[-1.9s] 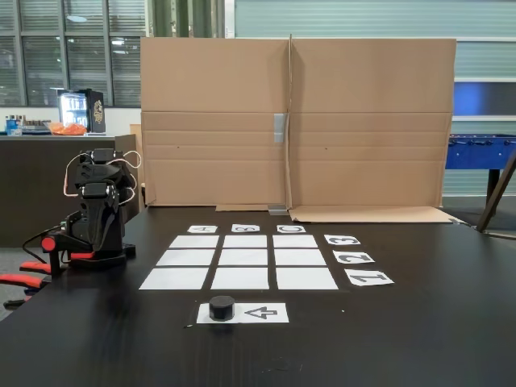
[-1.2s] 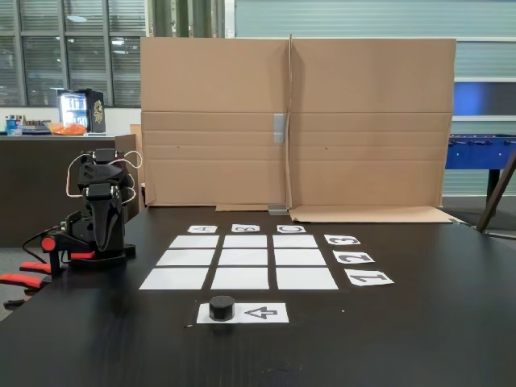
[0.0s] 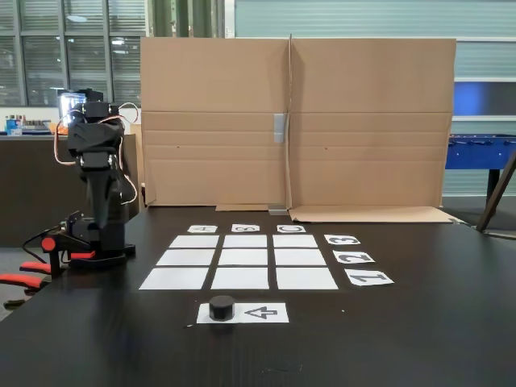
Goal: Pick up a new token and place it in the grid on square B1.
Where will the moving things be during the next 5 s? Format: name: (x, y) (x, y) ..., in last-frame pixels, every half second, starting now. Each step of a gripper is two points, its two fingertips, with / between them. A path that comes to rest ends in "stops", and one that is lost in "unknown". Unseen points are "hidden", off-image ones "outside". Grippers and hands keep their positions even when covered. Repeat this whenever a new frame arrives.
black robot gripper: (102, 227)/(102, 228) (132, 248)/(136, 251) (173, 260)/(183, 264) (189, 280)/(203, 283) (202, 289)/(222, 292) (213, 295)/(237, 300) (215, 301)/(240, 307) (215, 304)/(240, 311) (216, 307)/(238, 315) (217, 308)/(231, 317) (216, 309)/(228, 317)

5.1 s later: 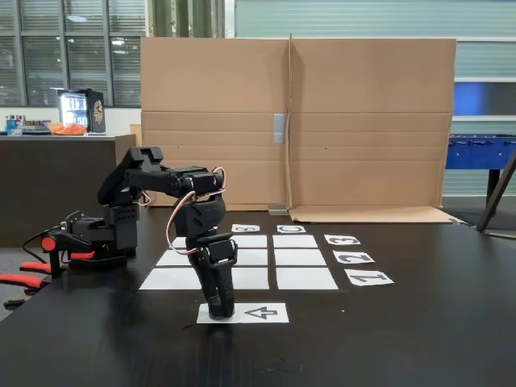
black cylindrical token: (221, 307) (221, 276) (221, 245) (223, 223) (228, 239) (233, 256) (238, 268) (237, 272) stops
black robot gripper: (216, 309)/(228, 317) (216, 281)/(229, 286) (216, 253)/(229, 255) (216, 233)/(231, 233) (220, 247)/(237, 248) (225, 261)/(242, 263) (229, 273)/(248, 276) (227, 273)/(247, 279) (227, 276)/(246, 281) (227, 275)/(253, 282) (225, 275)/(258, 282)

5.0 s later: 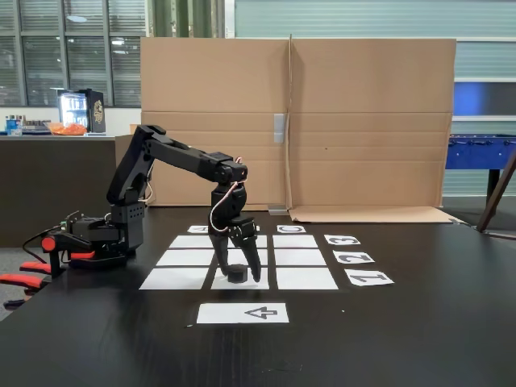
black robot gripper: (225, 275)/(258, 282) (219, 243)/(250, 242) (199, 202)/(224, 187) (150, 185)/(160, 159) (95, 221)/(96, 198) (83, 248)/(82, 250) (86, 249)/(85, 250) (88, 249)/(87, 251) stops

